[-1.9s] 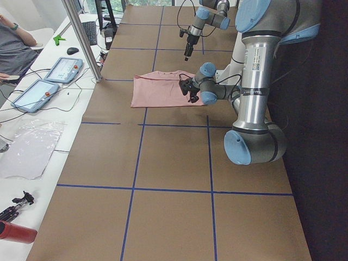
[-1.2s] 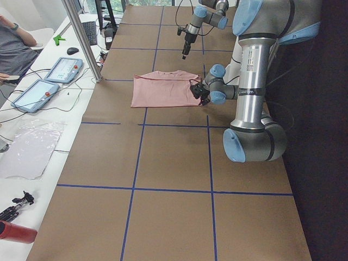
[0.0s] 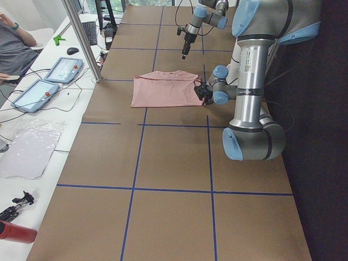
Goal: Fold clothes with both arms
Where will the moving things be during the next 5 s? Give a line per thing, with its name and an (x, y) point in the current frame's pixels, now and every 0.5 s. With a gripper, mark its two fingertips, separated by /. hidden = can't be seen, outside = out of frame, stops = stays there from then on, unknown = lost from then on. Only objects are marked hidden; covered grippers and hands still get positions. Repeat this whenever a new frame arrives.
robot's right gripper: (183, 59)/(183, 54) (183, 59)/(183, 54) (182, 64)/(183, 60) (186, 71)/(187, 68) (194, 75)/(194, 71) (195, 77)/(196, 73) stops

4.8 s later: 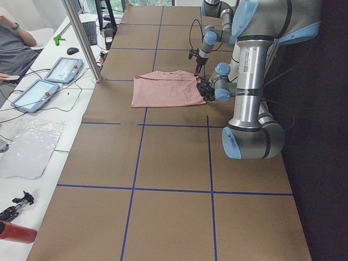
pink shirt: (167, 90) (167, 90) (167, 90) (167, 90) (167, 90) (170, 89) (174, 87) (178, 85) (177, 85) (174, 86) (171, 88)
robot's left gripper: (204, 99)/(204, 99) (204, 99)/(204, 99) (204, 99)/(204, 99) (204, 99)/(204, 99) (204, 99)/(204, 99) (205, 93)/(205, 93) (208, 69)/(208, 68) (203, 66)/(203, 66) (189, 77)/(189, 77) (171, 85)/(171, 85) (139, 100)/(140, 95)
robot's right gripper: (195, 76)/(195, 76) (195, 77)/(196, 73) (195, 78)/(196, 73) (195, 79)/(196, 75) (195, 78)/(195, 77) (195, 73)/(195, 73) (199, 53)/(199, 53) (195, 53)/(195, 53) (178, 60)/(179, 59) (166, 67)/(166, 66) (143, 69)/(144, 63)

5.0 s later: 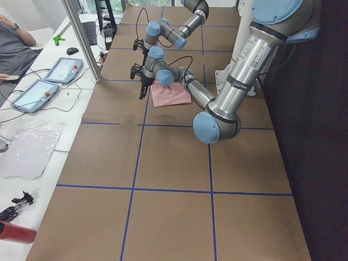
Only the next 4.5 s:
robot's left gripper: (141, 99)/(142, 95) (130, 103)/(135, 93) (123, 113)/(133, 103) (105, 157)/(121, 145) (132, 204)/(143, 184) (146, 209)/(153, 187) (145, 207)/(153, 186) (150, 210)/(157, 188) stops
robot's right gripper: (144, 70)/(145, 65) (138, 62)/(139, 55) (139, 44)/(139, 37) (147, 12)/(145, 6) (168, 7)/(167, 2) (175, 7)/(175, 2) stops

